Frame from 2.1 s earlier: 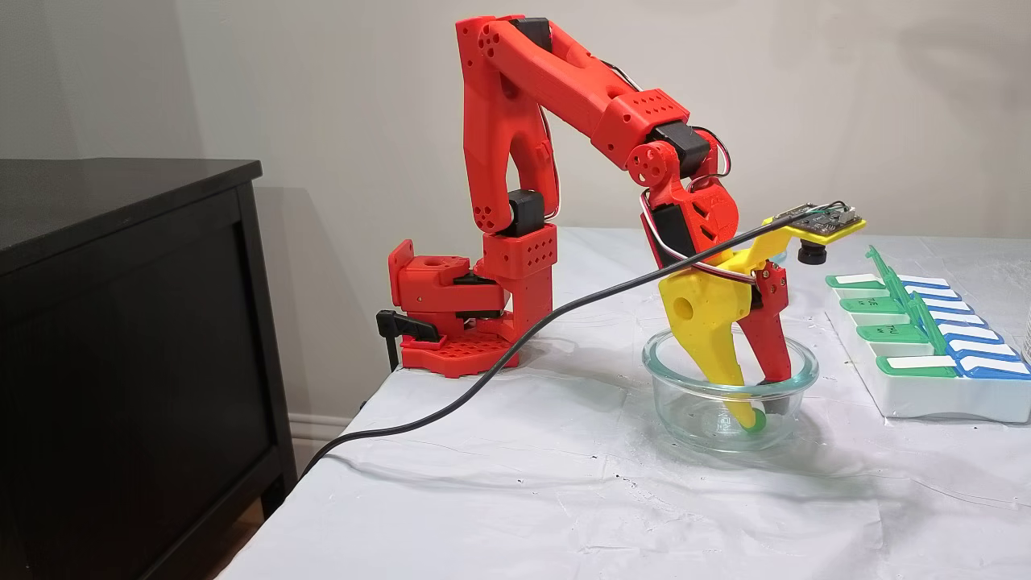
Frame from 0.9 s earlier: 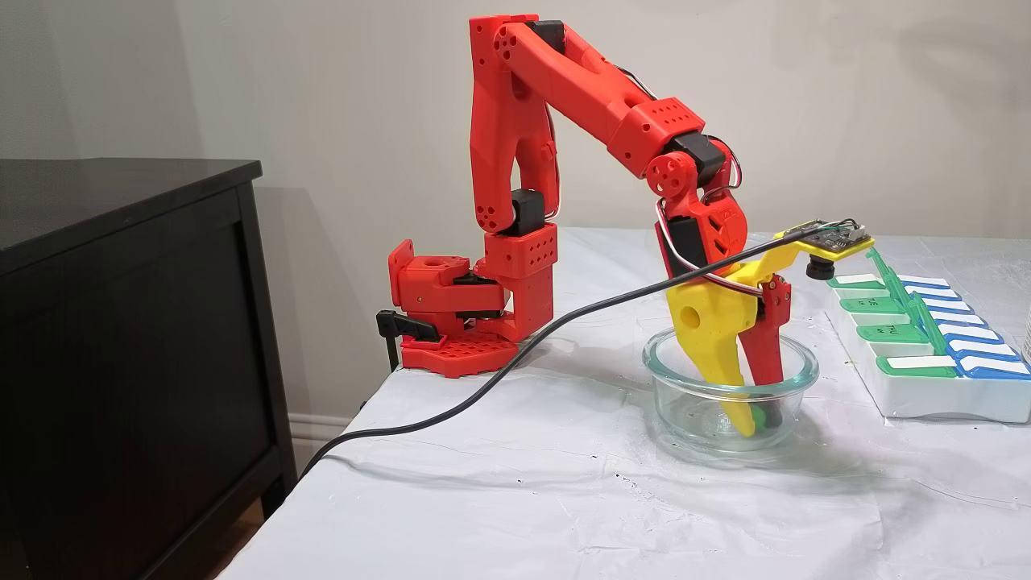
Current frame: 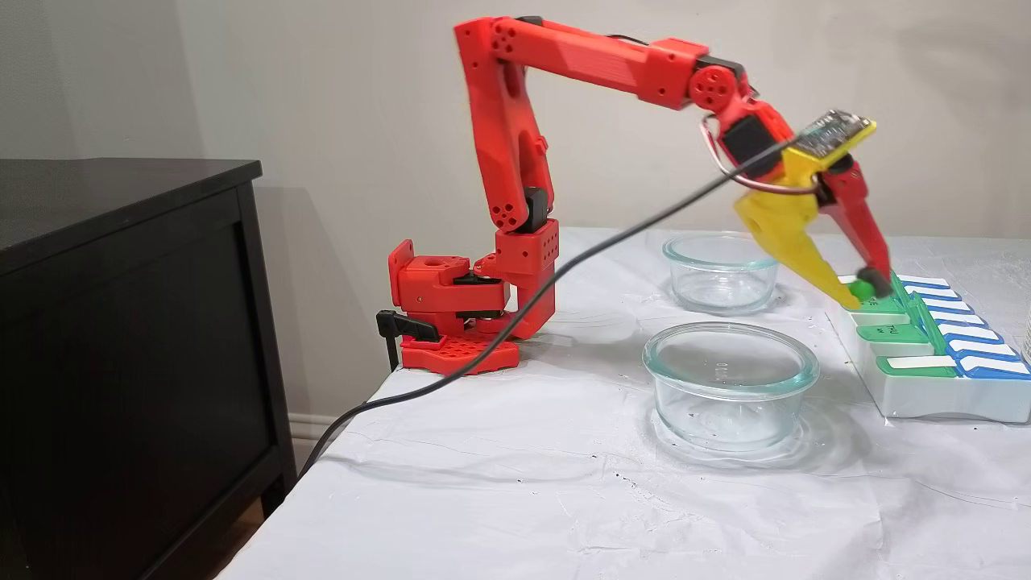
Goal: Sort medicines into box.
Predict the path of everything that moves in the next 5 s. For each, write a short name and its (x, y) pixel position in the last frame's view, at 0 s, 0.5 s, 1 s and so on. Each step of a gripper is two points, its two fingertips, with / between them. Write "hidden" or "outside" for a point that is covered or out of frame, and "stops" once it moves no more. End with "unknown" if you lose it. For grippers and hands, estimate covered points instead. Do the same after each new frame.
green pill: (862, 292) (883, 324) (881, 321) hidden hidden hidden hidden hidden hidden hidden hidden
green Monday pillbox lid: (878, 264) (878, 264) (878, 264) (878, 264) (878, 264) (878, 264) (877, 265) (875, 267) (872, 271) (864, 281) (860, 288)
yellow and red gripper: (855, 308)/(884, 292) (878, 342)/(907, 330) (880, 345)/(913, 330) (884, 353)/(913, 339) (879, 322)/(892, 314) (881, 251)/(893, 243) (884, 218)/(895, 209) (887, 240)/(898, 233) (884, 261)/(896, 255) (852, 283)/(863, 277) (834, 295)/(845, 289)

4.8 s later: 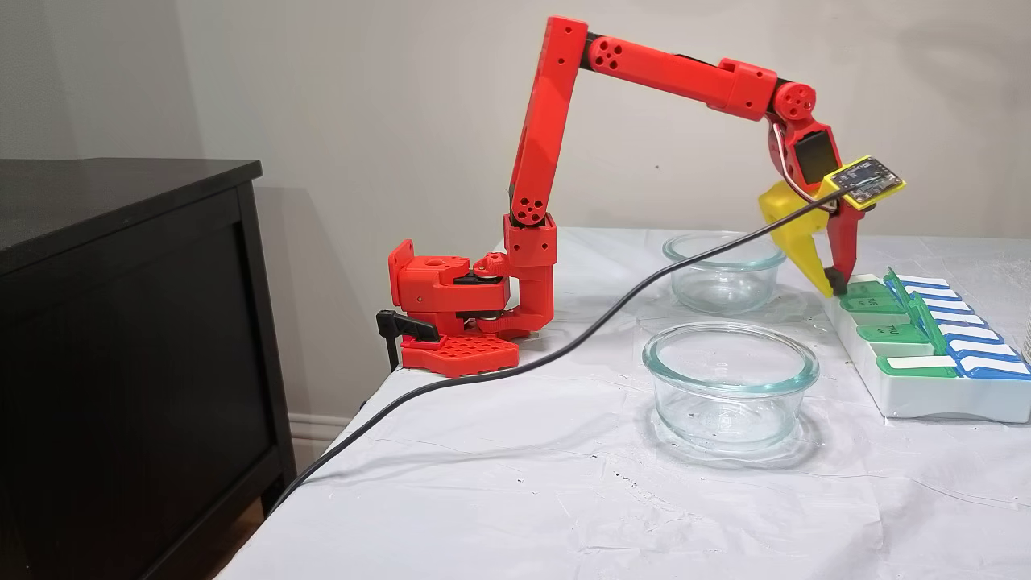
green Wednesday pillbox lid: (899, 290) (899, 290) (899, 290) (898, 291) (891, 299) (880, 311) stops
yellow and red gripper: (831, 296)/(843, 292) (838, 292)/(849, 285) (913, 216)/(926, 208) (908, 256)/(921, 249) (887, 286)/(899, 280) (855, 309)/(868, 304) (855, 316)/(868, 311) (874, 298)/(887, 292) (922, 254)/(935, 246) (946, 244)/(960, 234) (932, 282)/(945, 273)

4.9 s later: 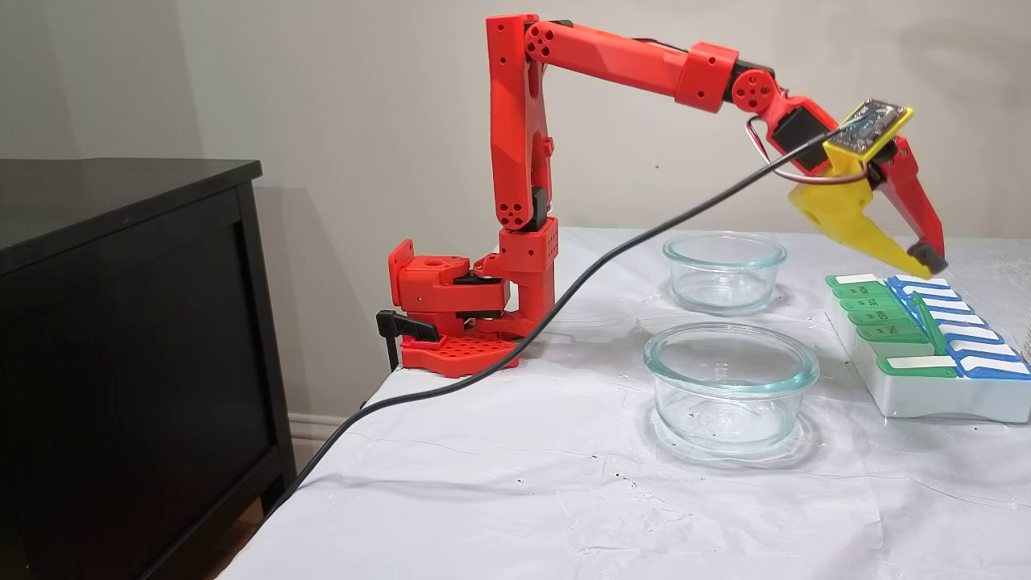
green Friday pillbox lid: (930, 324) (928, 324) (909, 338) (902, 346) stops
yellow and red gripper: (930, 277)/(942, 267) (941, 301)/(954, 293) (903, 331)/(917, 325) (896, 352)/(911, 346) (898, 354)/(912, 345) (893, 354)/(907, 343) (895, 354)/(905, 344) (864, 323)/(875, 313) (791, 303)/(803, 295) (667, 312)/(680, 307) (635, 335)/(648, 330)

